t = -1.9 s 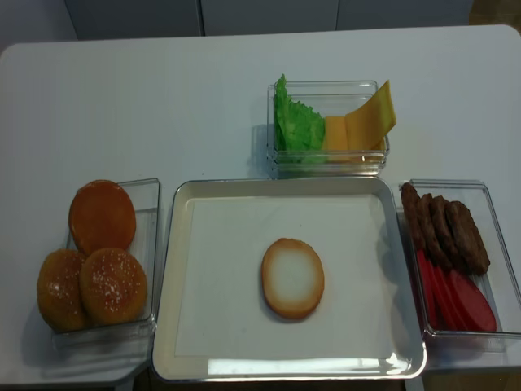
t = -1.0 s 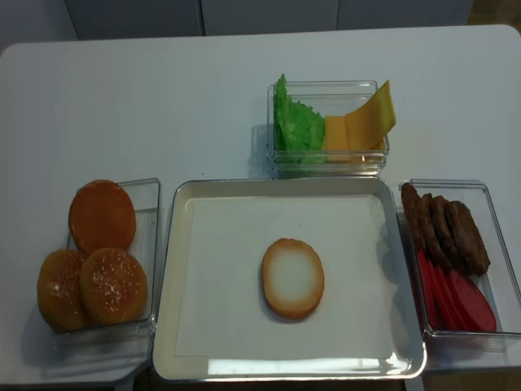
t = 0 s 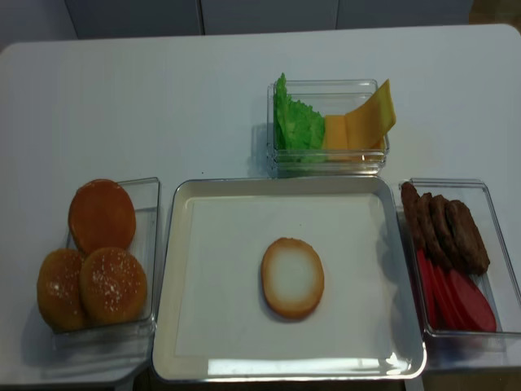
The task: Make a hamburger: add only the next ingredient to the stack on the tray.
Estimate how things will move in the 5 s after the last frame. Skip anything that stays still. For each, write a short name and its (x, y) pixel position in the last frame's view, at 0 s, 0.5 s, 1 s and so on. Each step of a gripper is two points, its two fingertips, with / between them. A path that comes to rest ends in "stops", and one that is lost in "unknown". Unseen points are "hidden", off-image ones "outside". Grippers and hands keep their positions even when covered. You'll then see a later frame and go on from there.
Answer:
green lettuce leaf: (287, 116) (287, 116) (287, 116) (287, 116) (287, 116) (287, 117) (290, 118) (302, 119) (313, 120) (323, 131) (326, 178)
black robot gripper: outside (477, 254)/(480, 239) (398, 116)/(401, 102) (310, 87)/(304, 76) (278, 96)/(267, 85) (277, 102)/(268, 83) (281, 102)/(276, 87) (297, 98)/(291, 82) (312, 94)/(306, 77) (326, 103)/(319, 85) (330, 161)/(323, 144)

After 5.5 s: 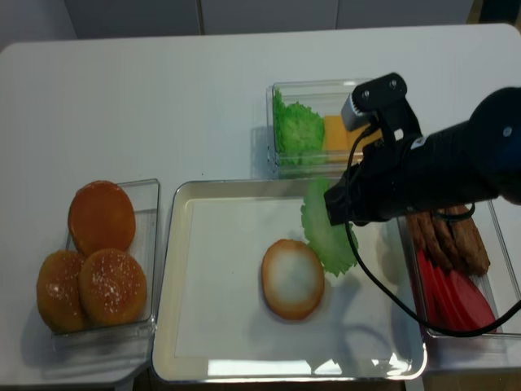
green lettuce leaf: (329, 226) (315, 242) (308, 252) (306, 258) (304, 264) (293, 282) stops
black robot gripper: (334, 222)/(327, 204) (315, 243)/(308, 226) (305, 254)/(298, 237) (301, 255)/(294, 240) (297, 257)/(291, 244) (294, 262)/(278, 250) (317, 260)/(303, 248) (411, 230)/(401, 213) (467, 297)/(462, 280) outside outside

